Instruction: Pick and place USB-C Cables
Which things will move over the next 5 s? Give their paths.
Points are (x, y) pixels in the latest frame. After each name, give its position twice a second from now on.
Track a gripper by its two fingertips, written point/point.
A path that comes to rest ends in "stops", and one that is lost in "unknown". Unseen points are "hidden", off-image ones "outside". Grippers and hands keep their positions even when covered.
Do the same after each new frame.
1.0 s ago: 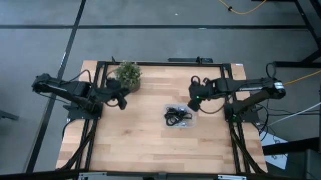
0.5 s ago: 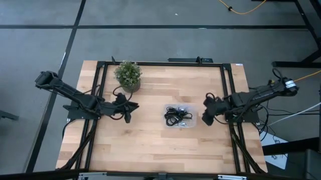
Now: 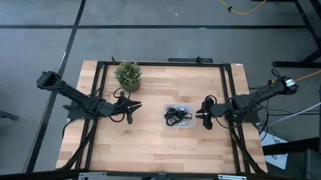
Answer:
robot's left gripper: (142, 103)/(142, 105) (143, 103)/(144, 105) (137, 102)/(138, 104) (131, 94)/(131, 97) (126, 95)/(127, 97) (128, 100)/(128, 103) stops
robot's right gripper: (195, 117)/(196, 113) (197, 120)/(197, 116) (203, 120)/(202, 116) (206, 116)/(205, 112) (209, 116)/(208, 112) (207, 120)/(205, 115) (206, 119)/(204, 114) (202, 111)/(201, 107) stops

